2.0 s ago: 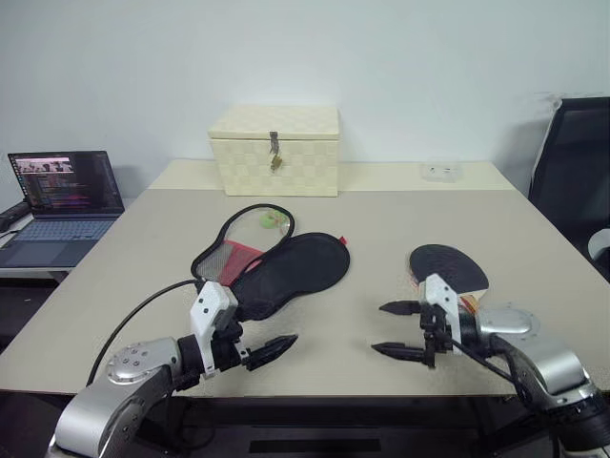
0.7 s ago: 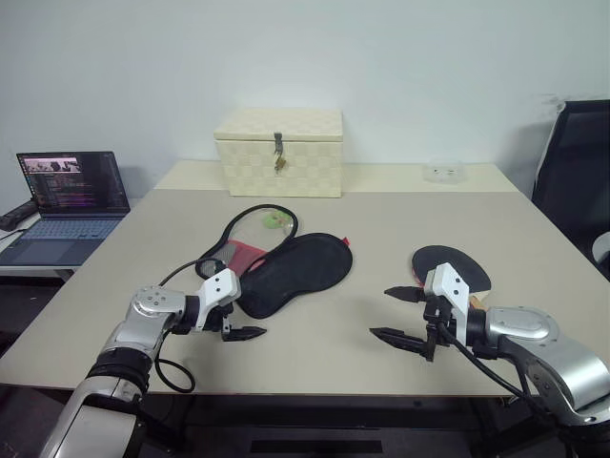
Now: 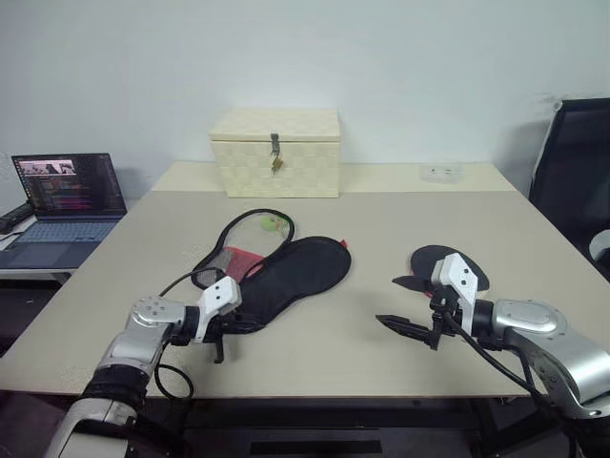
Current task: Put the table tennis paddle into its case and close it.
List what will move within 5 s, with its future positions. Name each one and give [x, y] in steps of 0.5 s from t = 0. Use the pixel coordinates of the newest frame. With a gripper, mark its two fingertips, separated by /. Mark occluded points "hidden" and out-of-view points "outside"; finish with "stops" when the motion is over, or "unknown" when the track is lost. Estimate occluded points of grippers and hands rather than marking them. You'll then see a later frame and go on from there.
black and red paddle case: [270, 265] [316, 278] [314, 276] [314, 276] [314, 274] [323, 279] [340, 281] stops
table tennis paddle: [457, 285] [474, 291] [457, 285] [457, 285] [457, 285] [457, 285] [457, 285] [457, 285] [457, 284] [452, 284] [484, 264]
green zipper charm: [273, 223] [298, 232] [290, 233] [290, 233] [290, 233] [294, 237] [304, 242] stops
left gripper: [265, 326]/[258, 319] [343, 333]/[337, 327] [358, 348]/[335, 319] [276, 329]/[264, 303] [280, 324]/[267, 298] [289, 322]/[276, 295] [301, 323]/[290, 295] [303, 323]/[292, 295] [310, 323]/[298, 294] [315, 309]/[307, 281] [309, 312]/[298, 283]
right gripper: [375, 316]/[392, 281] [395, 328]/[410, 292] [389, 312]/[408, 281] [356, 317]/[381, 300] [329, 316]/[353, 297] [348, 322]/[360, 307] [393, 313]/[399, 302] [398, 312]/[416, 296] [459, 308]/[479, 280] [457, 309]/[476, 282] [490, 287]/[498, 270]

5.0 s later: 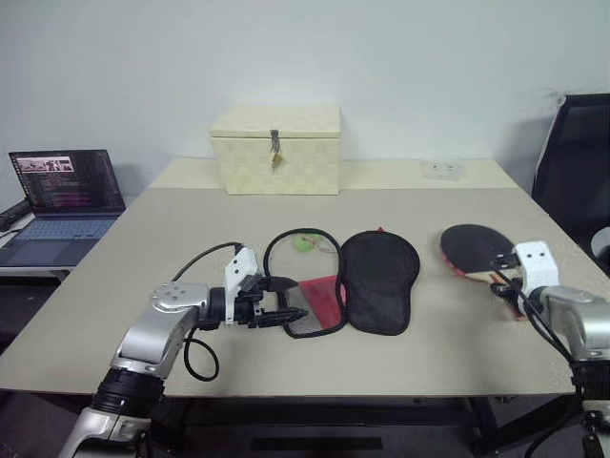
black and red paddle case: [340, 281] [340, 281] [340, 281] [340, 281] [340, 281] [340, 281] [340, 281] [344, 282] [352, 282] [380, 271] [379, 280]
table tennis paddle: [484, 264] [379, 247] [381, 263] [380, 268] [380, 272] [379, 272] [379, 273] [382, 273] [392, 275] [391, 275] [381, 273]
left gripper: [309, 312]/[298, 283] [289, 308]/[278, 281] [287, 306]/[277, 280] [287, 306]/[276, 280] [288, 306]/[276, 281] [286, 307]/[275, 282] [283, 308]/[270, 282] [276, 296]/[266, 281] [289, 282]/[287, 279] [355, 249]/[352, 245] [353, 248]/[350, 244]
right gripper: [490, 287]/[498, 270] [389, 276]/[402, 264] [385, 288]/[400, 280] [382, 293]/[398, 284] [374, 293]/[396, 279] [370, 309]/[389, 283] [368, 305]/[391, 282] [376, 295]/[398, 275] [382, 287]/[401, 265] [413, 281]/[436, 260] [422, 278]/[446, 263]

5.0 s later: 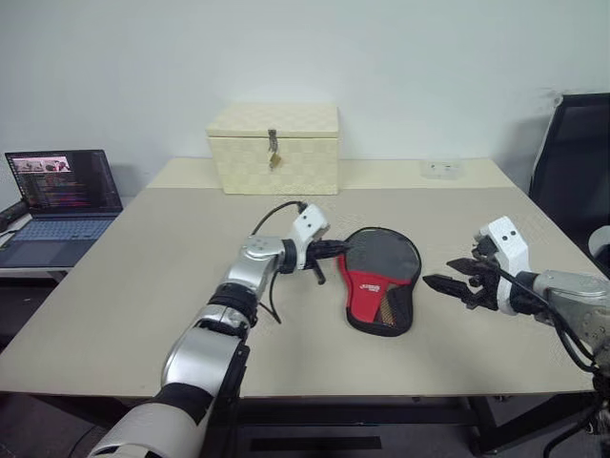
black and red paddle case: [379, 280] [382, 280] [376, 280] [364, 279] [338, 290] [322, 322] [324, 326] [324, 327] [328, 327] [335, 327] [335, 327]
table tennis paddle: [381, 273] [384, 273] [377, 273] [366, 273] [340, 283] [324, 312] [326, 317] [326, 317] [330, 317] [336, 317] [336, 317]
green zipper charm: hidden [310, 239] [304, 240] [294, 242] [290, 242] [283, 258] [283, 260] [283, 260] [288, 258] [296, 257] [296, 256]
left gripper: [353, 248]/[350, 244] [311, 265]/[309, 261] [307, 262]/[305, 260] [302, 278]/[300, 275] [298, 323]/[296, 320] [297, 343]/[295, 339] [297, 345]/[295, 341] [289, 333]/[287, 329] [284, 297]/[272, 290] [288, 262]/[262, 251] [297, 266]/[272, 255]
right gripper: [422, 278]/[446, 263] [401, 287]/[432, 281] [384, 291]/[410, 277] [373, 292]/[385, 284] [348, 304]/[355, 299] [333, 335]/[338, 329] [334, 341]/[339, 335] [339, 329]/[352, 303] [320, 306]/[341, 283] [311, 312]/[335, 290] [312, 312]/[335, 290]

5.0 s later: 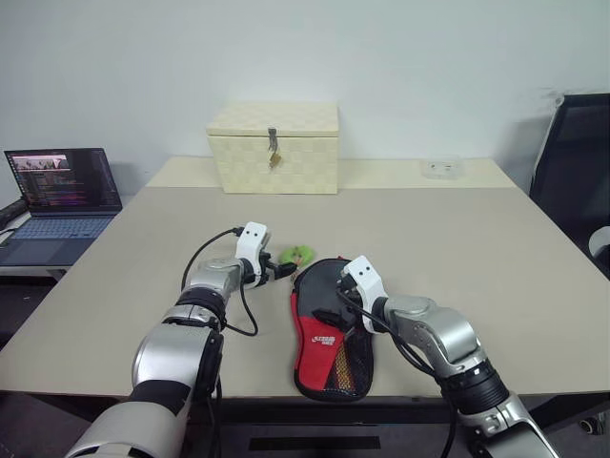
green zipper charm: [296, 256] [299, 254] [301, 250] [337, 235] hidden hidden hidden [393, 278] [395, 280] [401, 285] [408, 291]
left gripper: [297, 266]/[272, 255] [295, 263]/[291, 258] [297, 255]/[295, 251] [337, 234]/[335, 230] [368, 253]/[366, 249] [396, 275]/[395, 271] [371, 263]/[361, 270] [346, 251]/[328, 269] [338, 276]/[339, 296] [342, 296]/[339, 295] [346, 317]/[339, 293]
right gripper: [312, 312]/[335, 290] [312, 312]/[335, 290] [316, 315]/[337, 293] [320, 332]/[341, 307] [321, 338]/[342, 313] [321, 341]/[343, 316] [343, 332]/[365, 305] [364, 324]/[386, 295] [387, 310]/[405, 285] [396, 304]/[408, 288] [406, 298]/[410, 291]

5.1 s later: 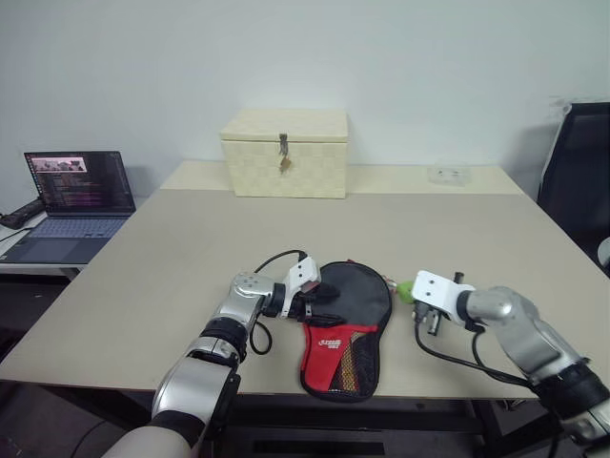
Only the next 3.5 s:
black and red paddle case: [345, 329] [350, 331] [356, 334] [360, 334] [363, 335] [362, 335] [357, 335] [353, 333]
table tennis paddle: [348, 320] [353, 321] [360, 324] [364, 325] [367, 325] [366, 325] [361, 325] [356, 323]
green zipper charm: [409, 292] [412, 341] [414, 406] [401, 434] [396, 450] [374, 443] [368, 432] [369, 422]
left gripper: [347, 321]/[339, 293] [352, 323]/[345, 294] [359, 325]/[352, 297] [364, 325]/[356, 296] [369, 324]/[360, 295] [368, 325]/[359, 295] [361, 325]/[352, 297] [304, 296]/[289, 271]
right gripper: [408, 297]/[411, 291] [414, 347]/[417, 342] [422, 408]/[425, 403] [409, 439]/[412, 432] [402, 454]/[406, 448] [384, 433]/[388, 422] [390, 355]/[395, 330] [404, 288]/[410, 272]

